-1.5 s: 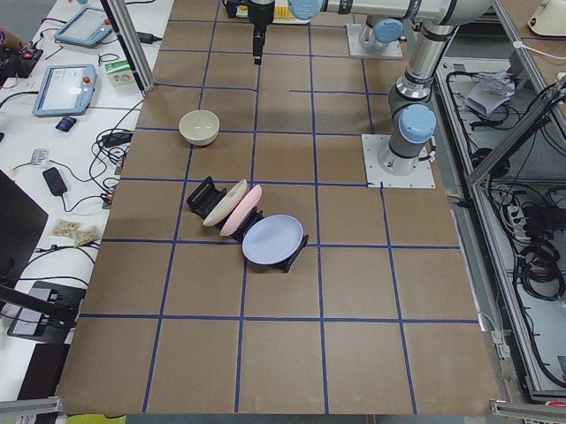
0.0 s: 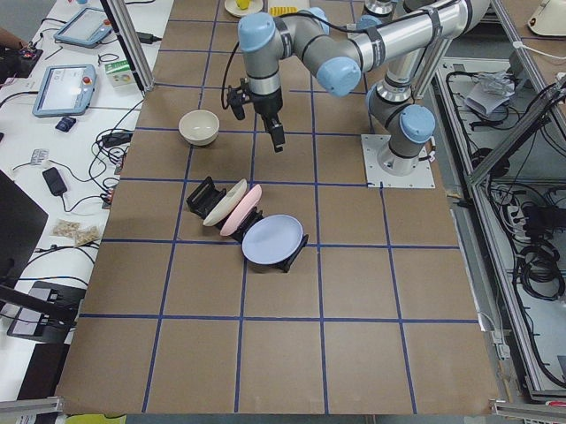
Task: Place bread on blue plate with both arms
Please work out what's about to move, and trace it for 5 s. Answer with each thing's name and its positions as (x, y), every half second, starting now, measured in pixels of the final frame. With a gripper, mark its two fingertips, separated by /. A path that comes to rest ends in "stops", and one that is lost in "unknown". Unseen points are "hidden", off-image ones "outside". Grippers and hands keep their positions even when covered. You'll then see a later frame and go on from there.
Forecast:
blue plate: (272, 239) (272, 239) (272, 239) (272, 239) (272, 239) (273, 239) (274, 238) (275, 237) (281, 204) (288, 164) (293, 124)
right gripper: (278, 152)/(281, 147) (283, 198)/(287, 192) (288, 243)/(293, 237) (289, 258)/(295, 252) (290, 264)/(295, 259) (290, 267)/(295, 262) (291, 263)/(295, 259) (291, 259)/(295, 255) (295, 226)/(299, 222) (300, 187)/(304, 184) (303, 148)/(307, 146)

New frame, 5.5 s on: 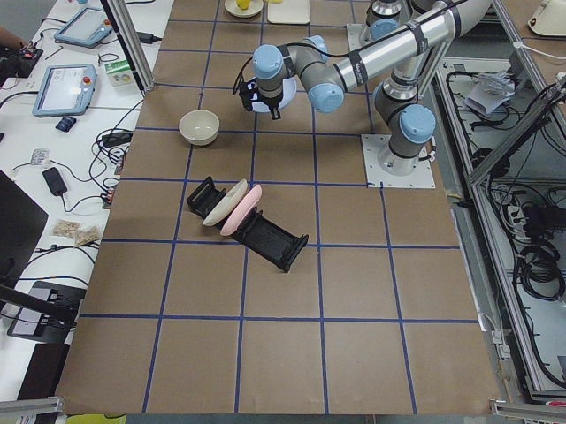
yellow ridged bread: hidden hidden (258, 4) (259, 26) (260, 54) (261, 75) (263, 82) (265, 89) stops
right gripper: (275, 119)/(278, 117) (273, 111)/(275, 109) (271, 103)/(273, 101) (270, 95)/(272, 92) (269, 87)/(270, 83) (268, 78)/(269, 74) (265, 67)/(266, 63) (261, 56)/(262, 52) (265, 60)/(266, 56) stops
left gripper: outside outside (259, 8)/(259, 3) (259, 30)/(259, 24) (258, 58)/(258, 52) (258, 79)/(258, 72) (259, 84)/(259, 78) (261, 90)/(261, 84) (261, 73)/(261, 68) outside outside

